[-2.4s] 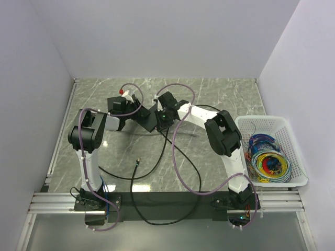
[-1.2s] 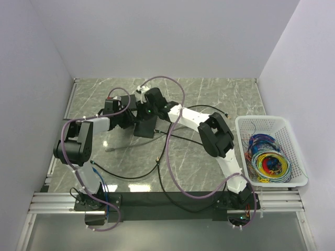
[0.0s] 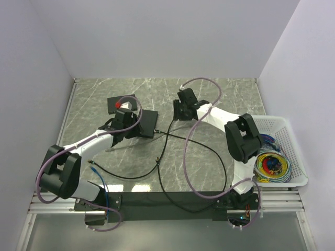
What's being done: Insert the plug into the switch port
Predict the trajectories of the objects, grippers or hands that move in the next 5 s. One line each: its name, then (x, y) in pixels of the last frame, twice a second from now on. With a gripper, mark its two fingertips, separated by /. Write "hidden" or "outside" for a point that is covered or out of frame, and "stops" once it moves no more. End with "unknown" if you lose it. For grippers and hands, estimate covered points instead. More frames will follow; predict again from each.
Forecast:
short grey network cable: (149, 140) (149, 140) (149, 140) (149, 140) (150, 140) (155, 139) (156, 139) (156, 140) (155, 142) stops
black network cable: (165, 143) (165, 143) (165, 143) (165, 143) (165, 143) (169, 142) stops
robot's left gripper: (136, 132)/(142, 130) (121, 135)/(128, 131) (92, 133)/(99, 123) (95, 137)/(102, 128) (95, 138)/(102, 128) (103, 126)/(109, 119) (124, 121)/(130, 116) (126, 119)/(128, 117) (127, 120)/(128, 119) (127, 122)/(128, 122) (127, 123)/(127, 122)
robot's right gripper: (174, 119)/(181, 119) (154, 132)/(162, 129) (125, 143)/(132, 136) (116, 154)/(121, 147) (121, 150)/(122, 148) (136, 149)/(136, 149) (137, 133)/(137, 133) (136, 131)/(136, 131) (135, 132)/(138, 130) (130, 132)/(133, 129) (126, 130)/(129, 128)

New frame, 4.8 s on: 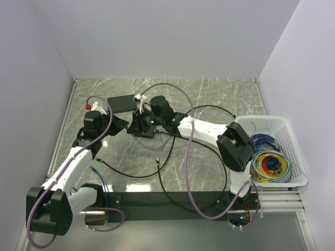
short grey network cable: (155, 144) (155, 144) (155, 144) (155, 144) (155, 144) (155, 144) (155, 144) (155, 144) (155, 144) (156, 144) (167, 142)
black network cable: (172, 142) (172, 142) (172, 142) (172, 142) (172, 142) (172, 142) (172, 142) (172, 142) (172, 142) (172, 142) (179, 144)
robot's right gripper: (127, 132)/(130, 129) (125, 129)/(127, 127) (126, 130)/(129, 128) (126, 131)/(128, 130) (125, 133)/(128, 130) (126, 134)/(129, 132) (126, 131)/(128, 129) (127, 130)/(128, 129) (127, 130)/(128, 129) (127, 130)/(128, 130) (150, 125)/(151, 124)

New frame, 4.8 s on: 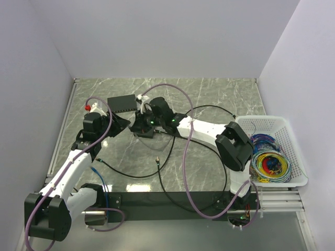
short grey network cable: (157, 145) (181, 137) (183, 135) (184, 139) (185, 141) (185, 142) (184, 142) (184, 142) (184, 142) (186, 143) (188, 143)
black network cable: (172, 142) (189, 145) (196, 150) stops
robot's left gripper: (124, 125)/(129, 121) (124, 122)/(129, 118) (132, 114)/(136, 111) (144, 110)/(147, 108) (145, 110)/(148, 108) (144, 110)/(148, 108) (144, 110)/(147, 109) (144, 110)/(147, 108) (144, 110)/(147, 109) (144, 111)/(147, 110) (143, 115)/(146, 114)
robot's right gripper: (132, 129)/(132, 129) (163, 121)/(164, 121) (166, 126)/(167, 125) (157, 130)/(157, 130) stops

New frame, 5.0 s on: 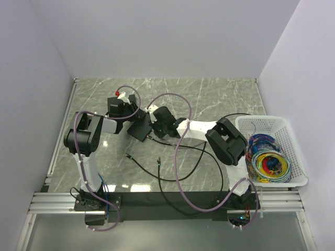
robot's left gripper: (143, 115)/(146, 114) (143, 116)/(146, 115) (142, 117)/(145, 116) (140, 116)/(143, 115) (139, 119)/(142, 116) (120, 95)/(125, 89) (91, 70)/(94, 60) (95, 75)/(100, 60) (90, 73)/(97, 56) (95, 77)/(105, 62) (93, 94)/(105, 82)
robot's right gripper: (156, 132)/(156, 132) (155, 132)/(156, 132) (155, 132)/(155, 132) (154, 132)/(154, 131) (152, 119)/(158, 115) (165, 119)/(174, 114) (144, 166)/(151, 158) (130, 162)/(137, 155) (131, 163)/(137, 155) (132, 164)/(139, 156) (134, 174)/(140, 165)

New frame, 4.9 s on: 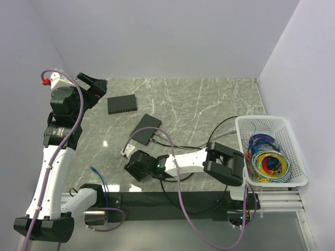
black network cable: (199, 153) (198, 154) (198, 151) (203, 140) stops
robot's left gripper: (93, 93)/(105, 81) (95, 97)/(107, 86) (99, 100)/(111, 90) (112, 104)/(122, 98) (130, 107)/(137, 104) (135, 113)/(140, 111) (136, 111)/(140, 111) (137, 111)/(139, 111) (138, 113)/(138, 113) (140, 115)/(140, 115) (141, 115)/(141, 115)
robot's right gripper: (134, 174)/(140, 165) (133, 169)/(137, 164) (135, 164)/(135, 164) (150, 127)/(150, 127) (154, 131)/(154, 131) (152, 128)/(152, 128) (148, 129)/(148, 129) (147, 127)/(147, 127) (146, 126)/(150, 124) (145, 117)/(149, 114) (142, 122)/(146, 119)

